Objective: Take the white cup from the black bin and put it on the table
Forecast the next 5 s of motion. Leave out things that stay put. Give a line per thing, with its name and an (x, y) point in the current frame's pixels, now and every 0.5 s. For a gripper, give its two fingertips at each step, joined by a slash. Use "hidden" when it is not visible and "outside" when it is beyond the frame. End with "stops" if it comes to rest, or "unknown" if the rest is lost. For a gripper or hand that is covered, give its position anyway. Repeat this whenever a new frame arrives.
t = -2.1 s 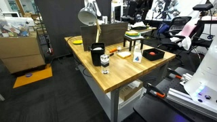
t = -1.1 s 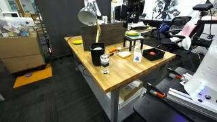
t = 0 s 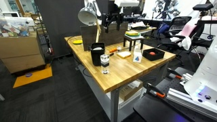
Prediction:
gripper: (117, 30)/(107, 32) (116, 30)/(105, 32) (112, 32)/(103, 35) (104, 38)/(96, 41) (102, 39)/(94, 42) (102, 39)/(94, 42) (103, 40)/(96, 43) (104, 40)/(99, 45) (104, 40)/(99, 45) (104, 40)/(100, 46) (98, 41)/(96, 47)

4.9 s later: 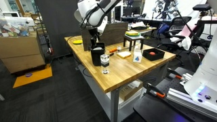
white paper cup: (98, 54) (98, 54) (98, 54) (98, 54) (97, 53) (98, 49) (99, 46) (101, 42) (100, 39) (98, 33) (102, 33)
gripper: (99, 40)/(96, 46) (99, 46)/(96, 51) (98, 49)/(95, 54) (99, 51)/(97, 55) (97, 50)/(96, 51) (96, 47)/(95, 47) (97, 43)/(97, 44) (98, 39)/(97, 39) (96, 36)/(96, 36) (93, 29)/(92, 29) (97, 30)/(97, 30)

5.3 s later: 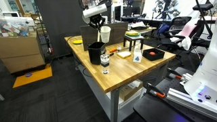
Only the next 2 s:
white paper cup: (105, 34) (111, 45) (114, 53) (117, 59) (119, 65)
gripper: (100, 31)/(100, 31) (105, 39)/(104, 39) (112, 54)/(112, 54) (115, 59)/(113, 59) (119, 58)/(112, 58)

